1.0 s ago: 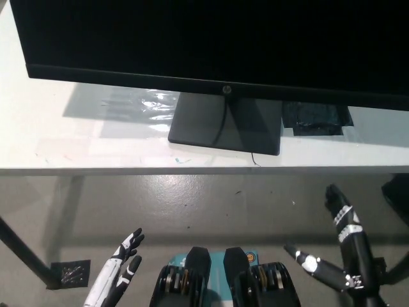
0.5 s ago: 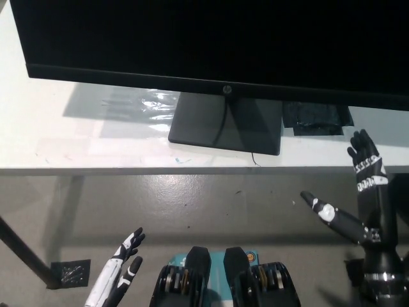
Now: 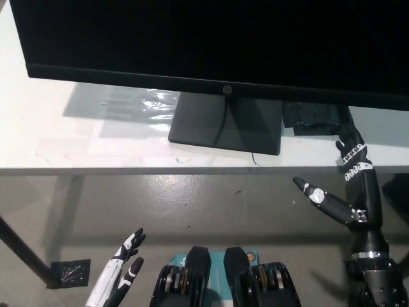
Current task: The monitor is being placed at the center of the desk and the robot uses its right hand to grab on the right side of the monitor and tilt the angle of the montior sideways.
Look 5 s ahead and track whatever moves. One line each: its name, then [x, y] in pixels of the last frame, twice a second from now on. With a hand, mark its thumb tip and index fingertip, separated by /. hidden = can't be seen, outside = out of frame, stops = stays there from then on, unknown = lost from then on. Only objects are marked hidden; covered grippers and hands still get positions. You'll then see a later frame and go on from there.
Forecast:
right robot hand: [295, 179]/[350, 123] [301, 173]/[355, 121] [321, 144]/[373, 101] [335, 127]/[376, 98] [304, 142]/[348, 111] [289, 154]/[331, 126] [303, 132]/[340, 100] [336, 104]/[373, 82] [339, 97]/[374, 74] [339, 88]/[372, 64] [340, 78]/[377, 54]

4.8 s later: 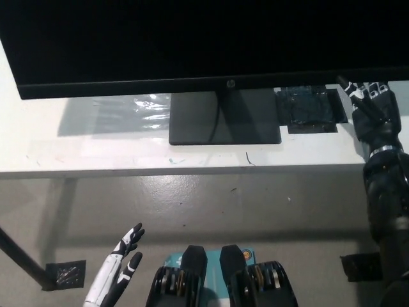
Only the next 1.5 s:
right robot hand: [339, 78]/[374, 54] [341, 79]/[382, 55] [338, 132]/[385, 98] [316, 216]/[376, 150]

